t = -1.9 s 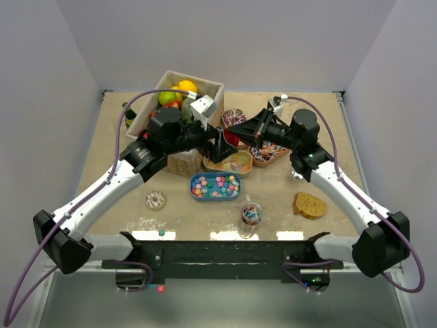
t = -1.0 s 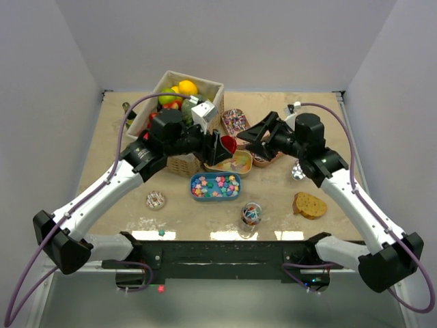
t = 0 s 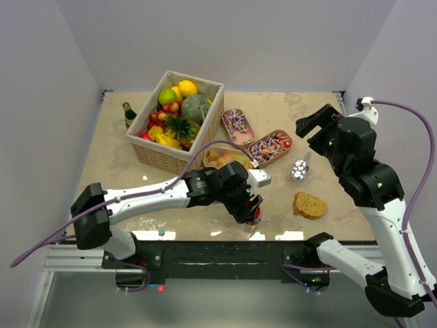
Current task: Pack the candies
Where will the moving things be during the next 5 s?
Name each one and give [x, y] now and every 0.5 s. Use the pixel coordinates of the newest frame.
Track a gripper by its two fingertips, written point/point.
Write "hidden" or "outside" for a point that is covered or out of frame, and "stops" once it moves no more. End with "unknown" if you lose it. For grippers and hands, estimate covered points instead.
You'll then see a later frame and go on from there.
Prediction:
robot's left gripper: [244, 206]/[253, 219] [246, 204]/[255, 218] [247, 205]/[256, 219] [247, 206]/[256, 220] [247, 203]/[259, 222] [243, 196]/[256, 216] [230, 198]/[245, 211] [233, 197]/[248, 209] [234, 198]/[248, 208] [240, 201]/[250, 208] [236, 204]/[248, 214]
robot's right gripper: [299, 120]/[317, 133] [299, 122]/[317, 136] [299, 123]/[317, 136] [298, 123]/[317, 137] [295, 137]/[316, 151] [274, 166]/[293, 173] [256, 198]/[267, 197] [258, 209]/[268, 208] [259, 209]/[267, 208] [256, 207]/[264, 207] [253, 210]/[264, 209]

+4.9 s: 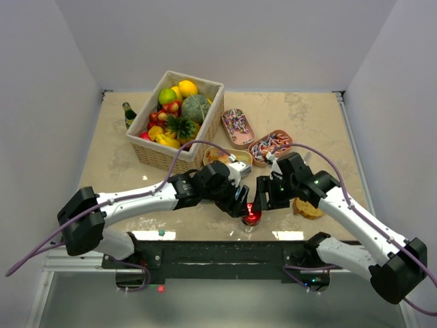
red jar lid: [251, 213] [255, 216] [257, 217] [257, 219] [257, 219] [256, 219] [250, 216] [245, 209] stops
glass jar of candies: [251, 216] [255, 221] [256, 222] [255, 225] [255, 225] [254, 225] [249, 222] [244, 214] stops
robot's left gripper: [236, 204]/[248, 214] [238, 204]/[250, 214] [242, 204]/[254, 214] [245, 212]/[257, 224] [247, 213]/[257, 224] [245, 213]/[257, 225] [227, 201]/[245, 216] [216, 223]/[232, 240] [222, 217]/[239, 232] [231, 213]/[248, 229] [235, 210]/[251, 226]
robot's right gripper: [252, 209]/[265, 208] [256, 217]/[270, 216] [263, 222]/[273, 220] [265, 222]/[272, 221] [264, 222]/[269, 221] [263, 222]/[268, 221] [260, 217]/[268, 216] [250, 202]/[257, 202] [248, 195]/[256, 196] [250, 192]/[258, 192] [247, 201]/[258, 198]

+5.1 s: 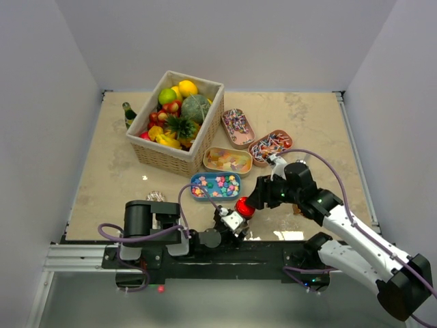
robot's right gripper: [246, 202]/[256, 199] [241, 202]/[250, 198] [238, 203]/[248, 199] [238, 199]/[253, 196] [243, 201]/[268, 197] [248, 201]/[273, 197] [245, 204]/[270, 198] [243, 202]/[268, 196] [244, 199]/[267, 195] [247, 193]/[269, 191] [246, 197]/[265, 194]

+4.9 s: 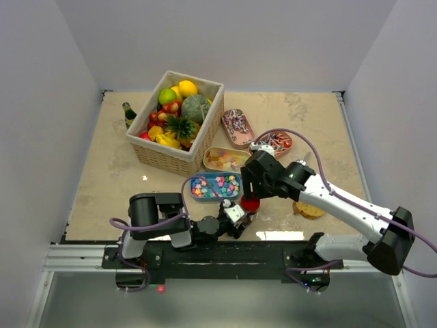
robot's left gripper: [241, 206]/[252, 220] [241, 205]/[252, 220] [242, 206]/[252, 220] [240, 204]/[253, 222] [242, 201]/[254, 217] [242, 200]/[255, 215] [246, 200]/[258, 215] [247, 203]/[258, 219] [247, 204]/[258, 220] [246, 203]/[258, 218] [247, 201]/[260, 216]
robot's right gripper: [246, 197]/[266, 193] [245, 198]/[262, 195] [259, 203]/[268, 202] [253, 197]/[260, 197] [253, 196]/[256, 196] [255, 200]/[255, 200] [262, 212]/[267, 211] [255, 193]/[263, 193] [256, 196]/[260, 196] stops

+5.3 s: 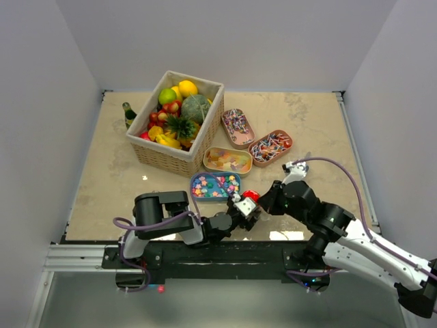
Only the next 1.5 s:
red jar lid: [251, 199] [253, 200] [258, 196] [260, 194]
glass jar of candies: [250, 206] [251, 207] [256, 204] [258, 202]
robot's left gripper: [248, 196]/[261, 211] [249, 196]/[262, 211] [247, 200]/[260, 217] [241, 201]/[254, 219]
robot's right gripper: [257, 203]/[258, 203] [264, 213]/[269, 214] [260, 204]/[273, 206] [259, 200]/[273, 202]

